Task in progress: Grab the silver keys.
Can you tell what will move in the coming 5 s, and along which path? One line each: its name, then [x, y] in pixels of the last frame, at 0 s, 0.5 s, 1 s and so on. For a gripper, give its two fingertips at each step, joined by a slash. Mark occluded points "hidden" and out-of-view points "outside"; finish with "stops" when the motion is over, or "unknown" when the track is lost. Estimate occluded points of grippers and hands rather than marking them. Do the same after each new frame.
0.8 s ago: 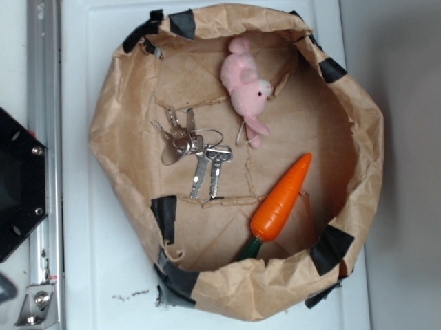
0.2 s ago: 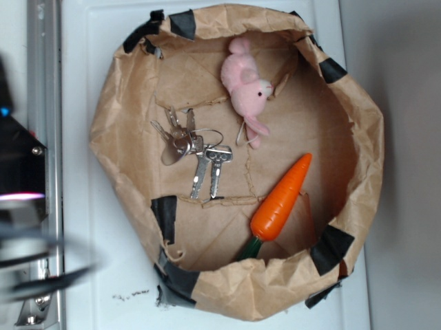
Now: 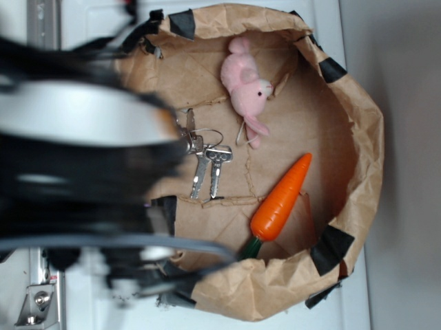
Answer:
robot's right gripper: [122, 150]/[140, 246] [228, 109]/[223, 191] [212, 90]/[200, 163] [213, 91]/[200, 163] [218, 113]/[203, 176] [203, 112]/[184, 171] [222, 91]/[206, 150] [217, 105]/[204, 161] [202, 112]/[188, 169] [190, 112]/[176, 169] [199, 117]/[189, 173]

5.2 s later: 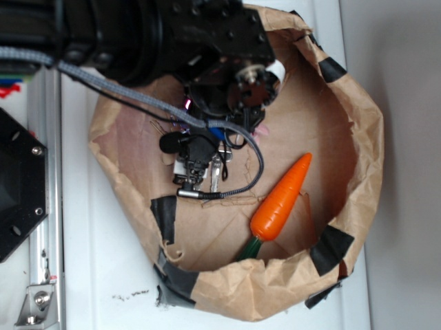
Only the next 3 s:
robot's right gripper: [199, 120]/[189, 175] [194, 137]/[190, 165] [194, 142]/[192, 157] [194, 143]/[191, 158] [203, 140]/[201, 156] [197, 119]/[194, 138] [196, 158]/[192, 178]

